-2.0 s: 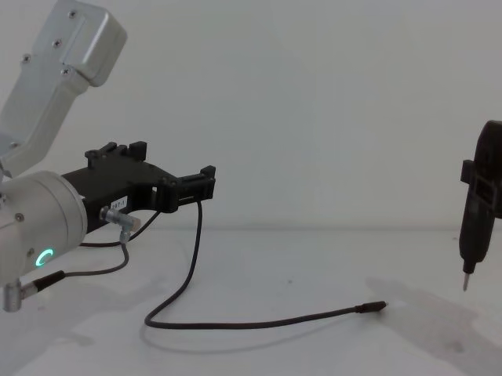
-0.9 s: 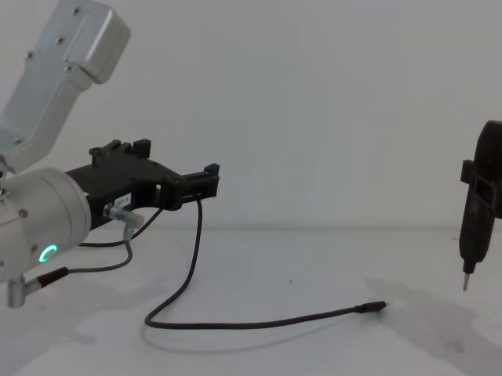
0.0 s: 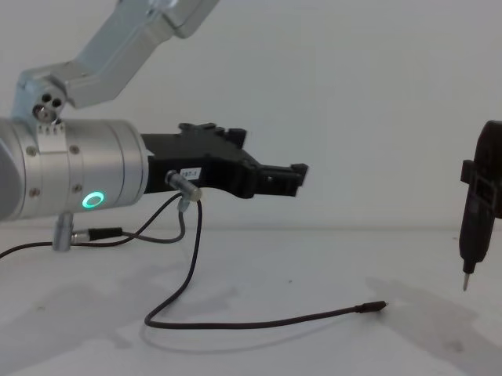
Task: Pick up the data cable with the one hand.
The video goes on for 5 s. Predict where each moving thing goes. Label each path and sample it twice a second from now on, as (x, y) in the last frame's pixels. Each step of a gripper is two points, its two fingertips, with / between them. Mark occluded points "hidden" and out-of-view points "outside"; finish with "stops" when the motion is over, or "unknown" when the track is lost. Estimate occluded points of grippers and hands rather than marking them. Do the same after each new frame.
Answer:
black data cable: (184, 282) (184, 282) (184, 282) (184, 282) (184, 282) (184, 282) (184, 282) (184, 282) (181, 277) (180, 269) (187, 260)
left gripper: (302, 179)/(242, 141) (329, 197)/(282, 142) (324, 236)/(287, 171) (320, 275)/(293, 201) (316, 311)/(296, 230) (312, 328)/(288, 250) (307, 338)/(284, 261) (305, 338)/(285, 272) (302, 323)/(289, 285) (297, 309)/(291, 295) (300, 288)/(297, 280)
right gripper: (475, 185)/(466, 171) (475, 185)/(466, 171) (475, 185)/(466, 171) (475, 185)/(466, 171) (475, 185)/(466, 171) (475, 185)/(466, 171) (475, 185)/(466, 171) (475, 185)/(466, 171) (475, 185)/(466, 171) (475, 185)/(466, 171) (479, 173)/(469, 160)

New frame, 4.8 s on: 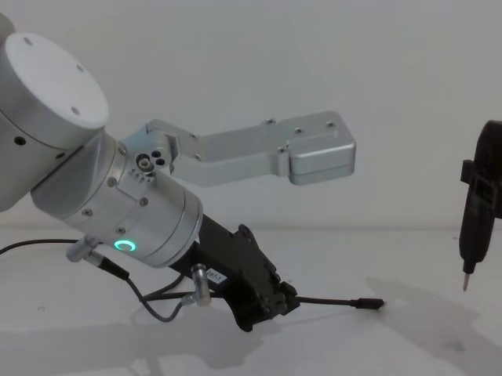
black data cable: (182, 267) (194, 249) (207, 231) (209, 215) (209, 207) stops
black test pen: (480, 199) (483, 179) (486, 158) (495, 121) (498, 96) (493, 85) (487, 80) (481, 75) (481, 77) (483, 80) (485, 86)
left gripper: (295, 305)/(292, 297) (307, 263)/(304, 256) (319, 222)/(316, 214) (321, 196)/(317, 188) (320, 183)/(316, 175) (319, 180)/(316, 171) stops
right gripper: (475, 185)/(466, 171) (485, 156)/(475, 143) (495, 126)/(484, 115) outside outside outside outside (500, 27)/(495, 18) (500, 29)/(494, 20) (500, 32)/(495, 23) (500, 37)/(498, 30)

